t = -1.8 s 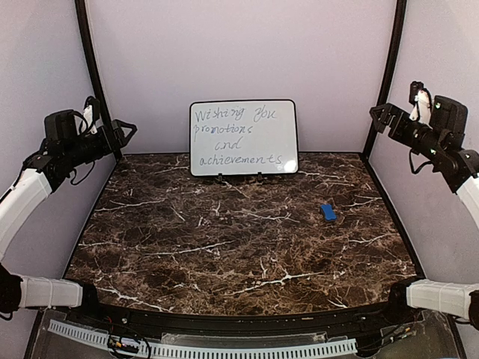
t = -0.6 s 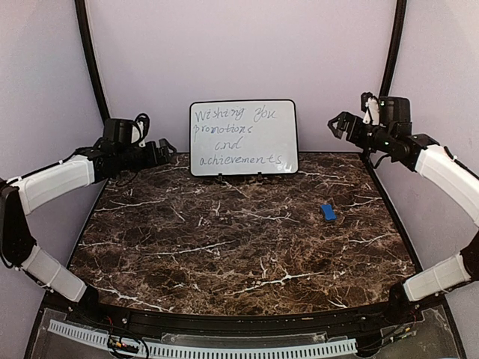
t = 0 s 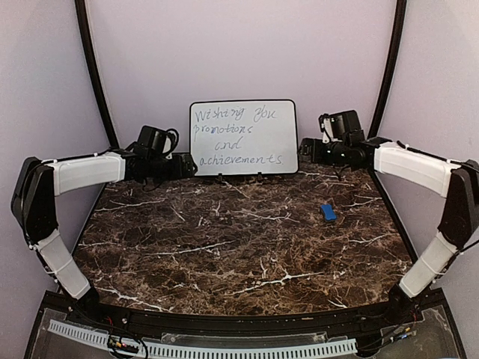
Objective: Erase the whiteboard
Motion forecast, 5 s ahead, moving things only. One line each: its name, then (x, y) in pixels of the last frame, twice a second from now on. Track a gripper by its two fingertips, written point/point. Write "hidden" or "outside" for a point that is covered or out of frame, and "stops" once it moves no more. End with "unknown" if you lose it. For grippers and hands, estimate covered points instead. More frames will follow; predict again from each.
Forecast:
whiteboard: (244, 138) (244, 138) (244, 138) (244, 138) (244, 138) (244, 138) (244, 138) (244, 138) (244, 138) (241, 142) (240, 150)
robot's left gripper: (171, 173)/(196, 168) (169, 173)/(194, 167) (189, 180)/(215, 177) (195, 183)/(222, 181) (191, 182)/(218, 180) (192, 168)/(217, 166) (200, 179)/(221, 179) (212, 180)/(224, 180) (217, 180)/(220, 180) (215, 185)/(218, 185) (212, 197)/(216, 197)
robot's right gripper: (298, 151)/(324, 153) (277, 157)/(303, 156) (301, 189)/(328, 186) (316, 200)/(341, 202) (318, 206)/(338, 206) (319, 206)/(336, 206) (319, 199)/(336, 199) (319, 199)/(337, 199) (318, 199)/(336, 199) (314, 199)/(332, 199) (288, 198)/(306, 196)

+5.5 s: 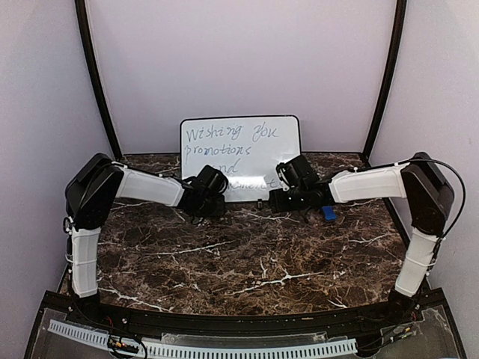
whiteboard: (241, 159) (245, 167) (247, 171) (247, 171) (247, 172) (245, 176) (244, 180) stops
robot's left gripper: (215, 210)/(219, 209) (218, 222)/(223, 222) (209, 226)/(227, 225) (158, 180)/(183, 174) (139, 174)/(163, 167) (138, 167)/(166, 162) (138, 167)/(166, 163) (130, 166)/(156, 160) (129, 163)/(155, 155) stops
robot's right gripper: (269, 203)/(286, 200) (261, 208)/(278, 205) (263, 216)/(279, 212) (261, 219)/(275, 216) (266, 218)/(269, 217) (271, 221)/(273, 220) (268, 228)/(282, 223) (304, 207)/(325, 205) (328, 215)/(347, 214) (322, 211)/(340, 210) (325, 212)/(335, 212)

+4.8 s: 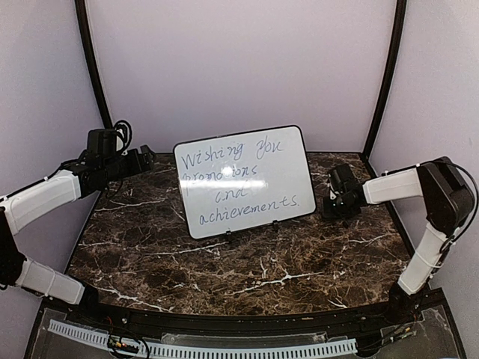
whiteboard: (244, 181) (244, 181) (244, 181) (244, 181) (244, 181) (244, 181) (244, 181) (244, 181) (244, 181) (241, 186) (236, 192)
blue eraser: hidden hidden hidden hidden (286, 140) (253, 146) (242, 149) (239, 149) (239, 150) (239, 153) (240, 156)
robot's left gripper: (129, 163)/(154, 155) (130, 164)/(155, 155) (131, 165)/(155, 156) (144, 153)/(165, 145) (168, 139)/(181, 135) (174, 145)/(181, 141) (176, 145)/(179, 142) (177, 147)/(180, 144) (179, 148)/(180, 147) (185, 151)/(185, 150) (171, 173)/(172, 173)
robot's right gripper: (322, 212)/(336, 211) (325, 212)/(335, 212) (327, 211)/(333, 211) (333, 173)/(340, 173) (279, 143)/(288, 141) (252, 151)/(260, 149) (241, 155)/(249, 152) (239, 155)/(247, 152) (239, 156)/(247, 153) (233, 161)/(241, 158) (240, 162)/(247, 158)

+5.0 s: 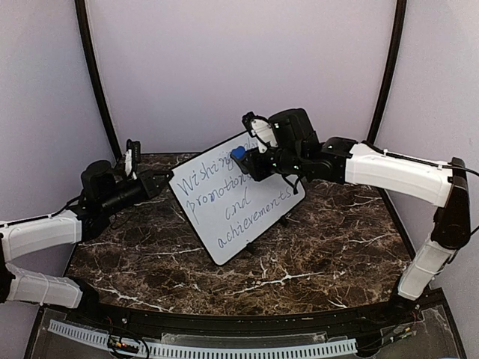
blue eraser: (239, 156) (240, 156) (248, 156) (249, 162) (235, 164) (230, 185) (220, 190) (197, 182) (187, 189) (178, 190) (181, 194)
robot's left gripper: (171, 173)/(172, 173) (156, 147)/(174, 141) (185, 141)/(200, 137) (195, 147)/(202, 144) (201, 153)/(208, 150) (202, 157)/(207, 155) stops
robot's right gripper: (240, 162)/(247, 158) (241, 163)/(249, 159) (249, 163)/(257, 159) (250, 168)/(257, 164) (236, 171)/(244, 166) (227, 186)/(234, 180) (226, 212)/(233, 206) (195, 190)/(203, 183) (187, 204)/(194, 197) (179, 194)/(186, 188) (184, 200)/(191, 194)

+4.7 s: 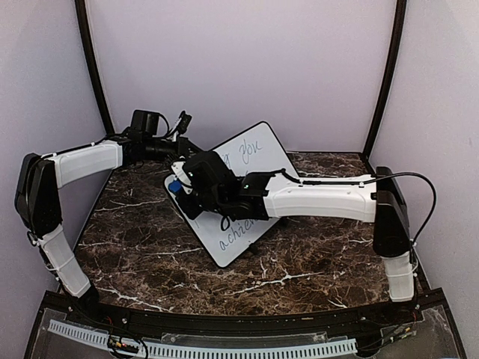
blue eraser: (177, 188) (186, 199) (189, 201) (172, 186) (184, 190) (190, 193) (193, 201) (196, 205) (199, 200) (195, 191) (190, 182)
robot's right gripper: (179, 194)/(186, 188) (189, 205)/(196, 199) (192, 207)/(198, 201) (175, 191)/(182, 185) (185, 194)/(192, 188) (194, 200)/(200, 194) (199, 212)/(205, 206) (189, 201)/(195, 195) (195, 202)/(202, 197) (198, 199)/(205, 193) (189, 185)/(196, 180)

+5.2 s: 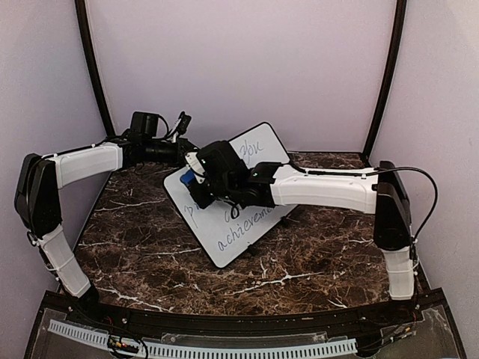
blue eraser: (189, 179) (201, 190) (195, 182) (198, 181) (207, 188) (202, 175) (207, 180) (202, 172) (202, 172) (215, 189) (206, 175)
robot's right gripper: (191, 187)/(198, 182) (205, 199)/(212, 194) (196, 185)/(203, 180) (202, 191)/(210, 186) (209, 195)/(216, 190) (202, 179)/(209, 174) (212, 191)/(219, 185) (205, 182)/(213, 177) (203, 180)/(210, 175) (217, 197)/(224, 192) (205, 178)/(213, 173)

